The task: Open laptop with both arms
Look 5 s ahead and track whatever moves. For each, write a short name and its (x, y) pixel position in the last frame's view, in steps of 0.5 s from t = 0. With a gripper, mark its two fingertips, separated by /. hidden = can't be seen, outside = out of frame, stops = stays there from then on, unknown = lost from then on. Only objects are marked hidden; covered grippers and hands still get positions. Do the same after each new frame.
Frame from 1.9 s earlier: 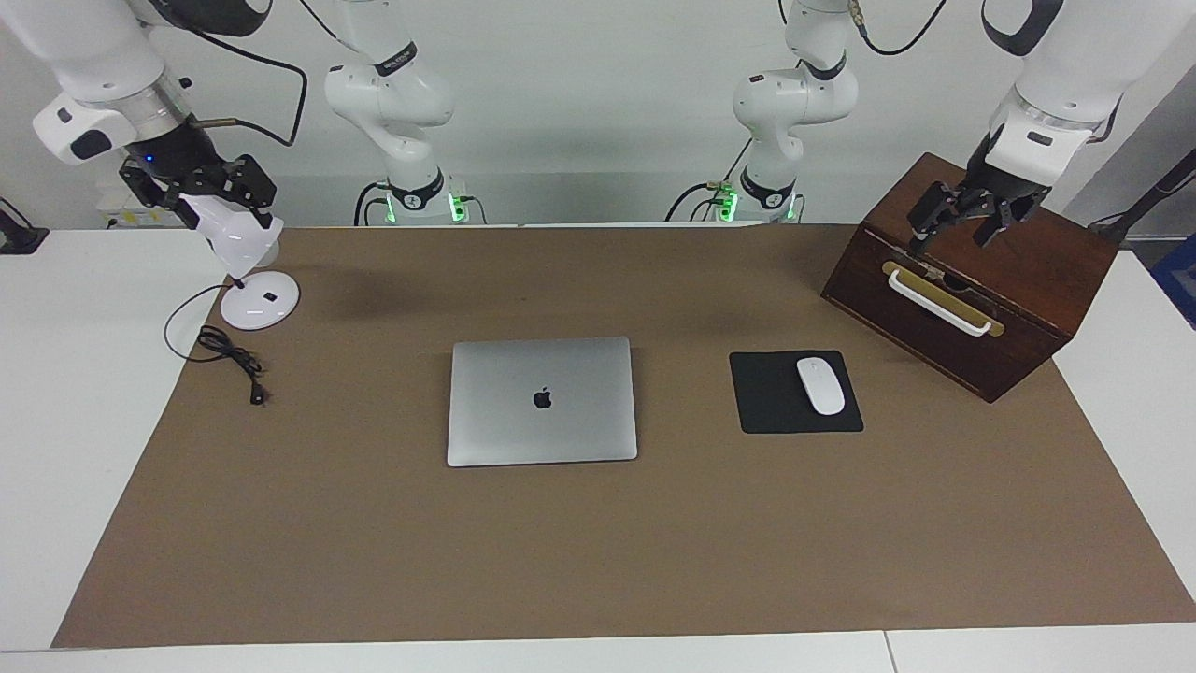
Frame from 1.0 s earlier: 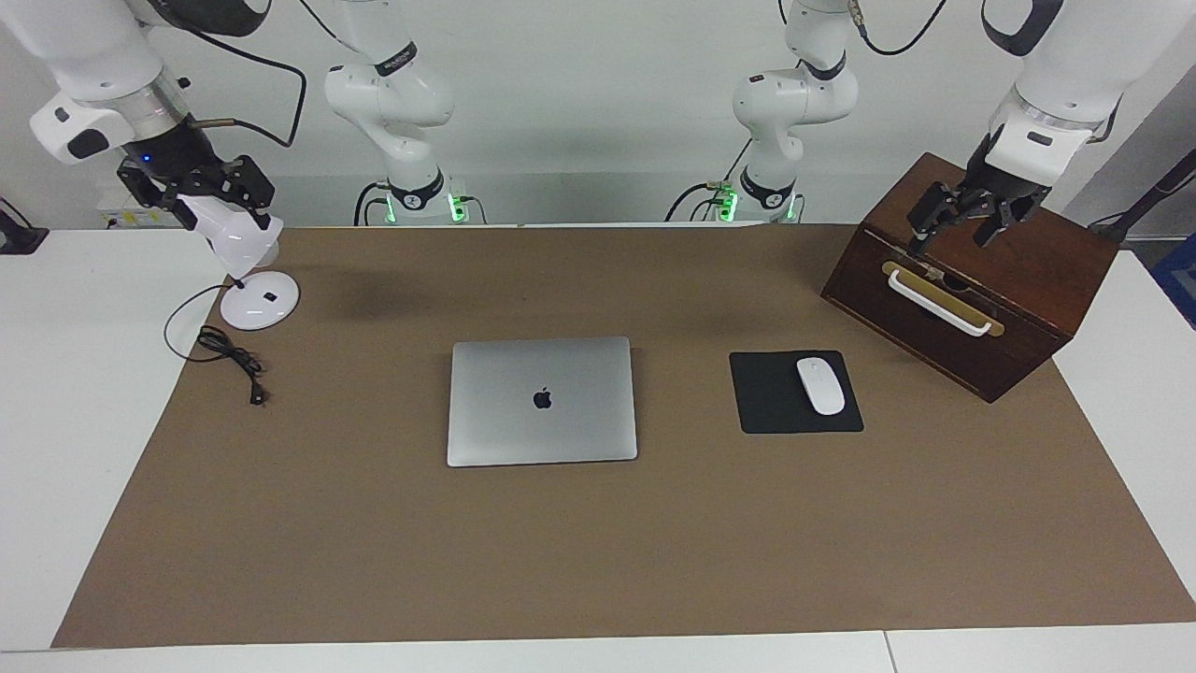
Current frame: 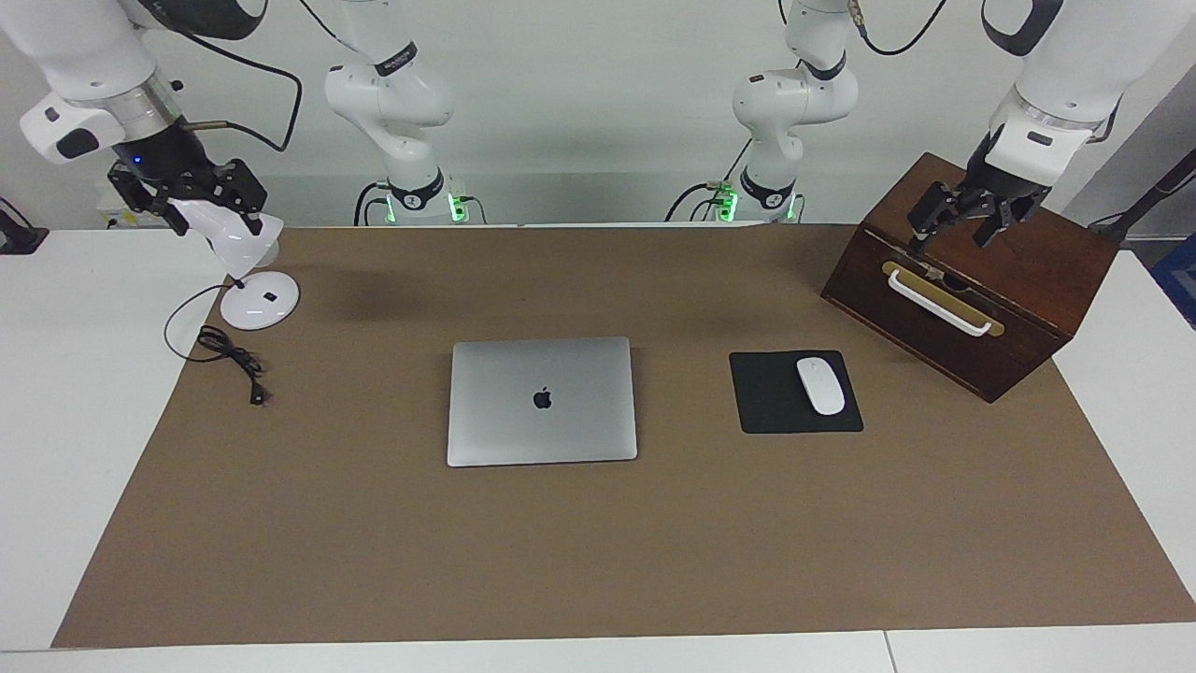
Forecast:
robot's left gripper: (920, 248)/(979, 240) (920, 248)/(979, 240) (922, 250)/(981, 242) (914, 252)/(974, 245) (926, 263)/(965, 258) (943, 276)/(944, 276) (866, 304)/(867, 304) (794, 312)/(795, 312) (740, 324)/(741, 324) (689, 337)/(689, 337) (649, 337)/(649, 337)
robot's right gripper: (186, 229)/(254, 230) (198, 279)/(261, 277) (278, 331)/(319, 330) (381, 336)/(405, 350) (404, 329)/(426, 347) (399, 336)/(420, 354) (426, 352)/(439, 370) (427, 362)/(438, 382) (429, 378)/(438, 395) (450, 388)/(459, 403) (460, 395)/(468, 410)

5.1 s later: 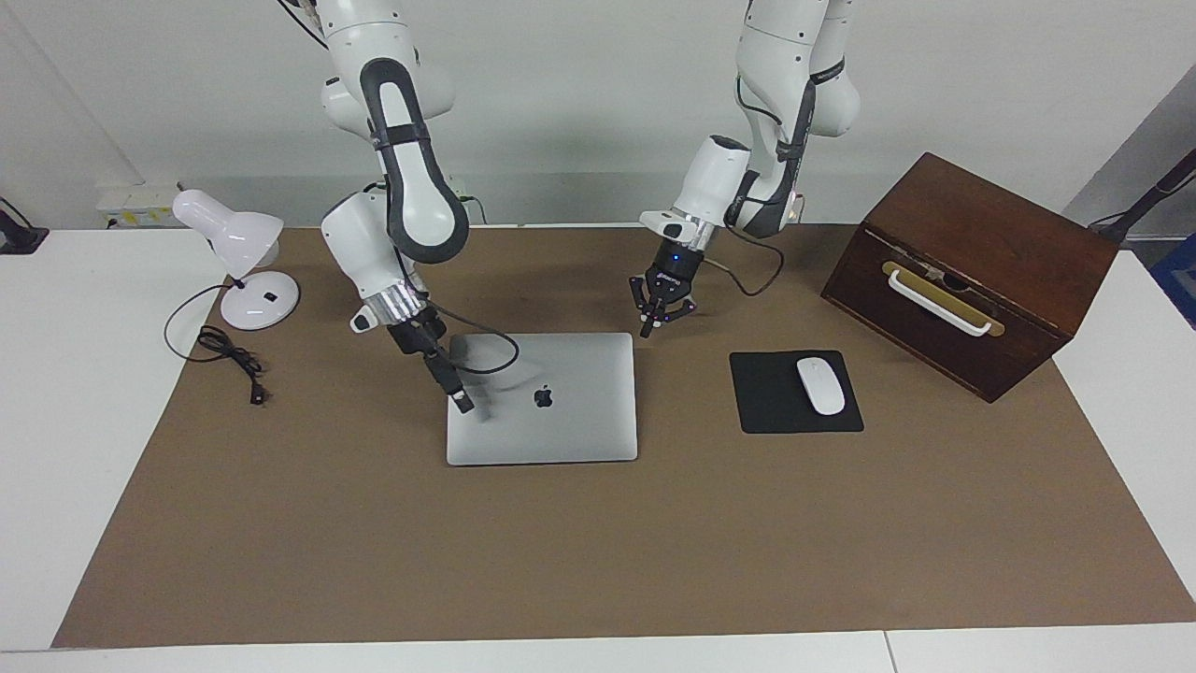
robot's left gripper: (643, 339)/(644, 339) (629, 346)/(629, 346) (618, 355)/(618, 356) stops

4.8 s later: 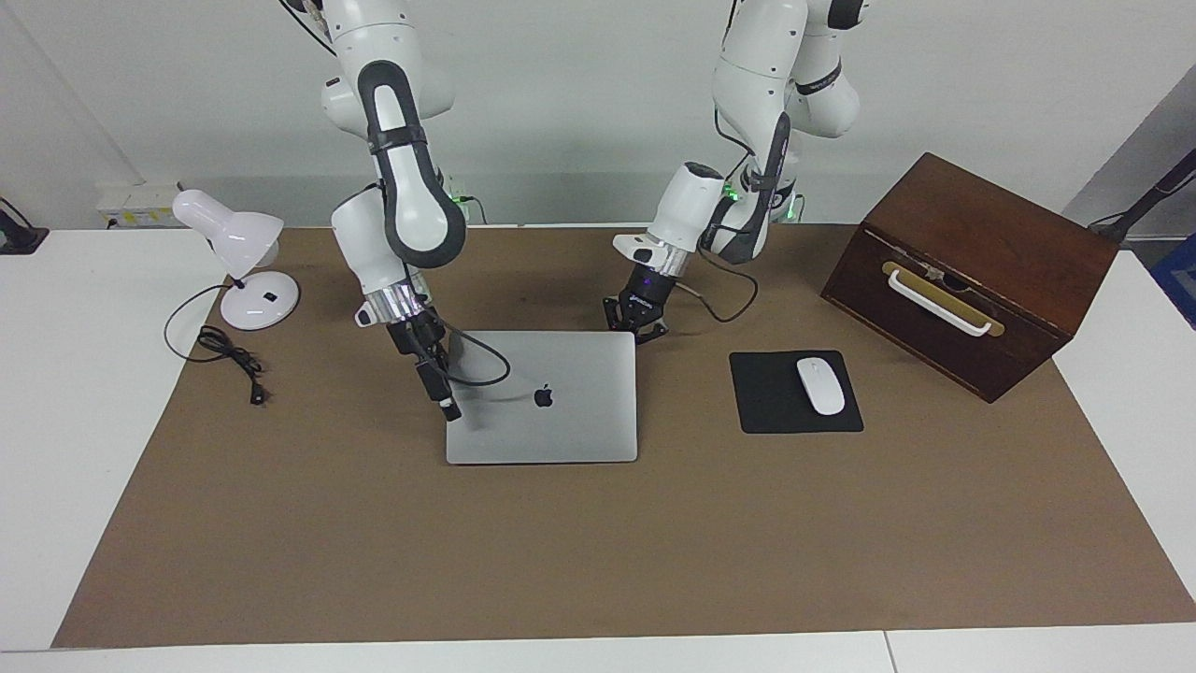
robot's right gripper: (457, 401)/(456, 418) (450, 408)/(447, 425) (444, 417)/(439, 432) (440, 426)/(432, 440) (434, 430)/(424, 444) (427, 436)/(415, 449) (426, 437)/(414, 450) (471, 423)/(465, 436) (487, 416)/(483, 428) (485, 411)/(480, 421) (491, 364)/(479, 371)

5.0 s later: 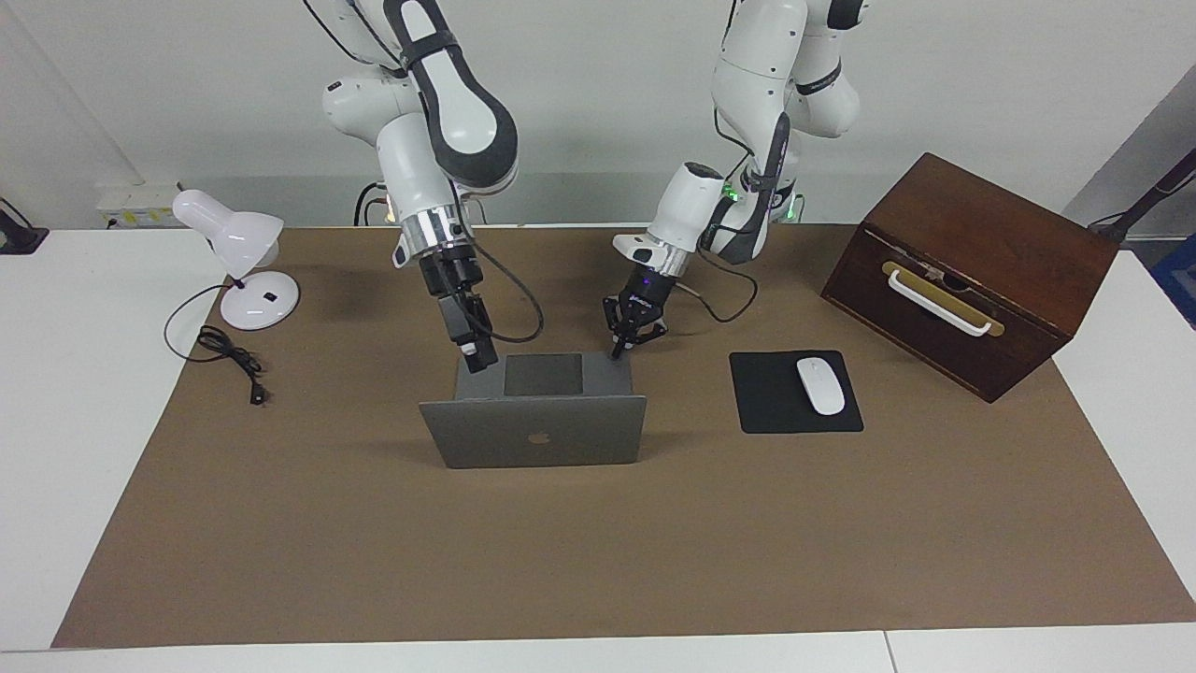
robot's left gripper: (616, 359)/(616, 359) (616, 359)/(616, 359) (620, 367)/(621, 367) (624, 369)/(624, 369) (637, 348)/(638, 348) (666, 333)/(666, 333) (722, 315)/(722, 315) (757, 298)/(774, 301) (798, 288)/(852, 292) (872, 275)/(925, 272) (904, 241)/(963, 237)
robot's right gripper: (488, 369)/(477, 377) (504, 325)/(492, 328) (506, 295)/(486, 281) (430, 324)/(430, 286) (320, 316)/(364, 284) (240, 269)/(307, 263) (236, 254)/(299, 258) (226, 268)/(291, 269) (220, 268)/(286, 269) (227, 271)/(293, 272) (235, 270)/(302, 269)

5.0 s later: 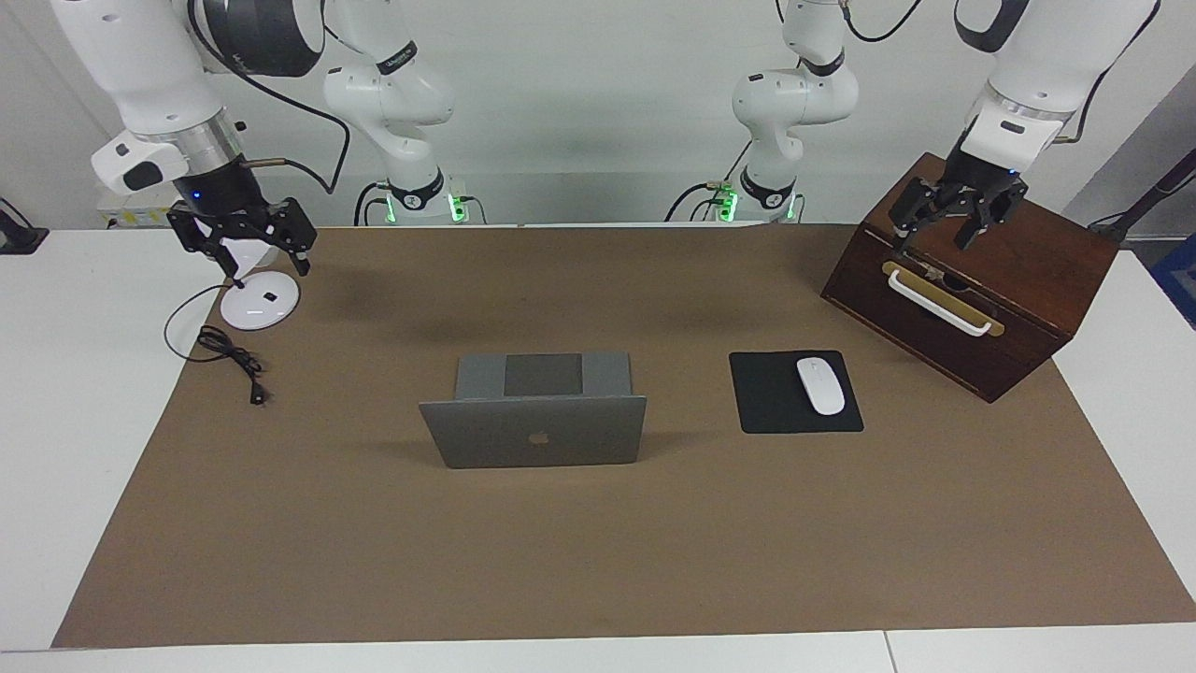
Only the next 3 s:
robot's right gripper: (234, 270)/(301, 269) (225, 272)/(293, 272) (205, 262)/(277, 261) (215, 287)/(282, 287) (217, 284)/(284, 284) (225, 276)/(292, 276) (211, 272)/(279, 275)

